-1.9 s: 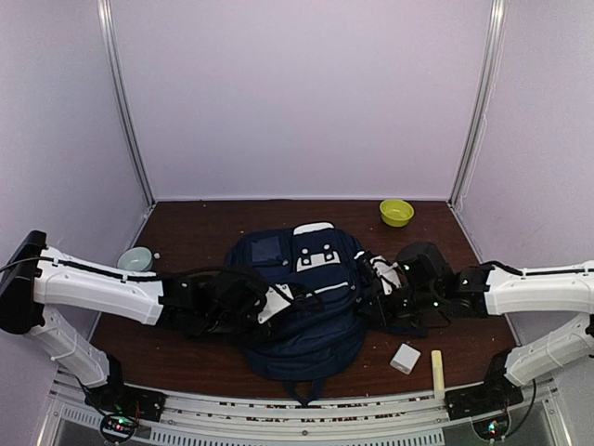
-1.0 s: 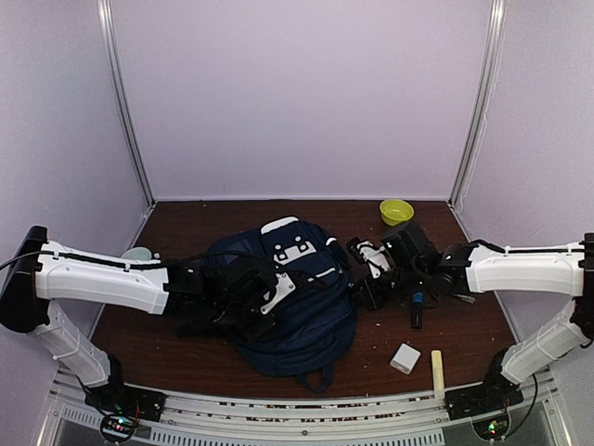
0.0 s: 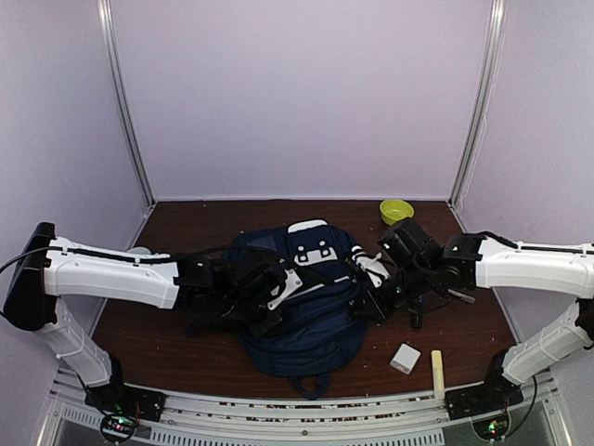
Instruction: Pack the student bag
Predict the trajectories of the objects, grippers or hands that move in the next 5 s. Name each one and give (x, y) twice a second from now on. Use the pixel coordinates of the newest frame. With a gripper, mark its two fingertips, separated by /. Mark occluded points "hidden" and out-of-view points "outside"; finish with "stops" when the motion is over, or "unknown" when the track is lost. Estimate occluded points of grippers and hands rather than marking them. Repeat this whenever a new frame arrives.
navy blue backpack: (298, 298) (297, 298) (297, 298) (293, 297) (284, 294) (278, 293) (278, 293) (279, 293) (279, 294) (285, 293) (290, 292)
left gripper: (265, 334)/(276, 325) (265, 334)/(276, 325) (261, 333)/(274, 322) (256, 330)/(271, 317) (262, 327)/(273, 315) (272, 323)/(281, 313) (273, 321)/(282, 312) (266, 322)/(283, 307) (253, 336)/(273, 320) (250, 343)/(266, 333) (263, 342)/(280, 334)
right gripper: (349, 306)/(355, 317) (341, 311)/(348, 323) (323, 320)/(329, 331) (314, 321)/(318, 331) (320, 308)/(324, 316) (327, 298)/(331, 306) (319, 308)/(324, 319) (308, 316)/(313, 326) (309, 317)/(313, 325) (332, 309)/(336, 316) (351, 303)/(355, 310)

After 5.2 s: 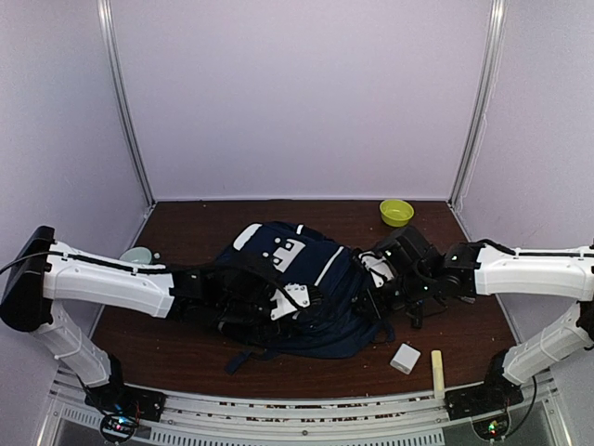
left gripper: (271, 342)/(291, 334) (277, 340)/(295, 333) (280, 338)/(291, 333) (282, 335)/(290, 331) (285, 326)/(294, 322) (289, 318)/(298, 313) (287, 310)/(296, 303) (287, 309)/(296, 302) (286, 309)/(295, 302) (283, 308)/(292, 301) (280, 308)/(289, 301)
right gripper: (353, 303)/(356, 310) (354, 303)/(358, 310) (355, 303)/(358, 310) (355, 303)/(359, 311) (352, 307)/(356, 314) (350, 310)/(354, 318) (345, 306)/(350, 316) (336, 308)/(341, 319) (323, 314)/(328, 323) (317, 314)/(321, 323) (304, 321)/(309, 329)

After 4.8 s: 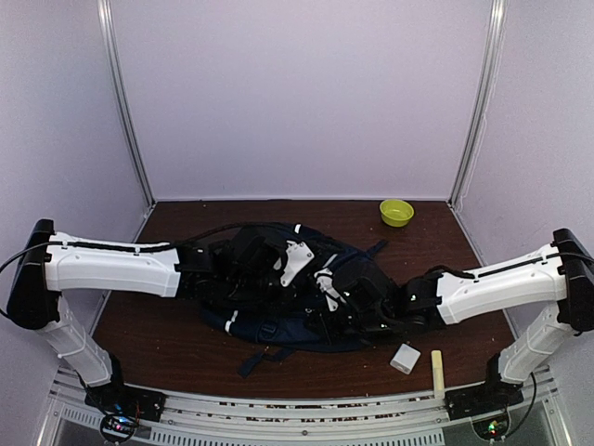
navy blue backpack: (289, 289) (285, 290) (270, 293) (262, 295) (257, 296) stops
left gripper: (283, 308)/(292, 301) (272, 307)/(282, 299) (240, 322)/(251, 311) (258, 321)/(276, 308) (290, 315)/(316, 301) (300, 312)/(329, 297) (296, 304)/(324, 287) (301, 311)/(326, 295) (298, 315)/(320, 297) (289, 311)/(305, 296) (281, 308)/(291, 296)
right gripper: (304, 319)/(309, 327) (303, 324)/(307, 332) (337, 291)/(347, 307) (371, 285)/(378, 304) (403, 287)/(404, 307) (406, 293)/(407, 315) (405, 293)/(406, 314) (404, 294)/(405, 315) (405, 294)/(405, 315) (403, 286)/(404, 310) (402, 286)/(406, 309)

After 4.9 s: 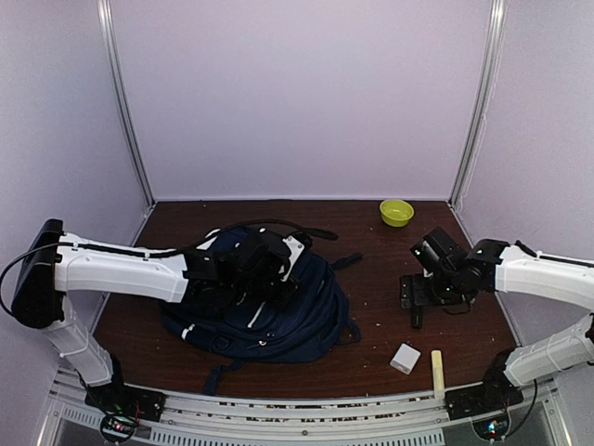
black marker with blue cap: (417, 309) (417, 309) (414, 309) (410, 302) (401, 292) (389, 285) (357, 285) (322, 285) hidden hidden hidden
left gripper: (282, 308)/(293, 295) (278, 309)/(286, 299) (275, 310)/(283, 300) (273, 310)/(281, 300) (269, 309)/(278, 299) (266, 308)/(275, 297) (264, 308)/(272, 297) (261, 308)/(269, 297) (255, 308)/(263, 296) stops
right gripper: (402, 281)/(403, 307) (402, 302)/(417, 314) (406, 309)/(420, 312) (402, 303)/(415, 306) (396, 293)/(404, 299) (384, 286)/(389, 296) (352, 288)/(357, 297) (308, 286)/(313, 296) (287, 284)/(291, 294) (282, 285)/(285, 298) (286, 278)/(290, 295)

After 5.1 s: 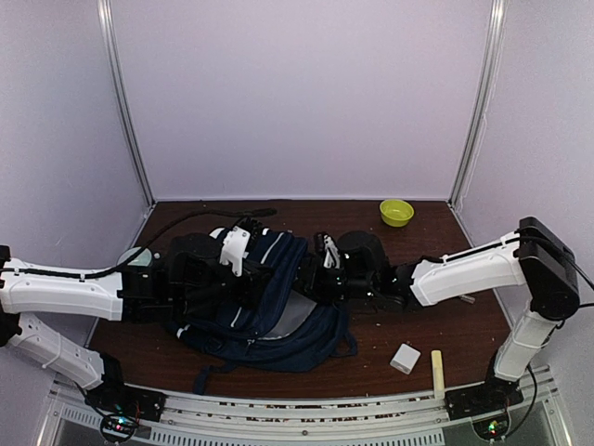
small white charger block: (405, 359) (405, 359) (405, 359) (405, 359) (405, 359) (405, 359) (404, 359) (403, 354) (400, 342) (397, 330) (378, 308)
right gripper: (289, 274)/(292, 293) (335, 269)/(341, 286) (394, 265)/(398, 283) (426, 279)/(435, 293) (419, 293)/(436, 303) (400, 320)/(427, 336) (388, 343)/(419, 360) (390, 345)/(416, 355) (388, 334)/(413, 343) (386, 324)/(410, 331) (368, 299)/(390, 309)

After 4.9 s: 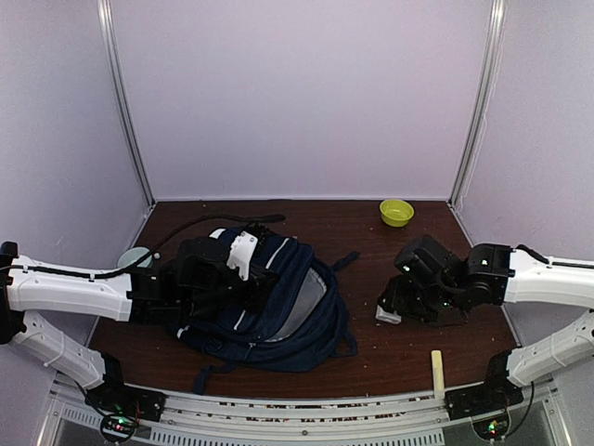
small white charger block: (389, 312) (347, 296) (313, 283) hidden hidden hidden hidden hidden hidden hidden hidden
left gripper: (260, 310)/(268, 298) (257, 309)/(265, 297) (253, 308)/(262, 296) (247, 306)/(256, 294) (245, 305)/(254, 292) (244, 305)/(253, 292) (244, 305)/(254, 292) (247, 307)/(256, 294) (254, 310)/(264, 297) (268, 311)/(278, 299) (277, 311)/(286, 299)
right gripper: (379, 304)/(402, 313) (338, 286)/(358, 298) (302, 273)/(318, 286) (285, 279)/(297, 292) (279, 281)/(289, 297) (282, 274)/(294, 292) (302, 264)/(316, 282) (341, 272)/(353, 290) (384, 301)/(396, 317) (412, 331)/(420, 344) (423, 359)/(443, 362)

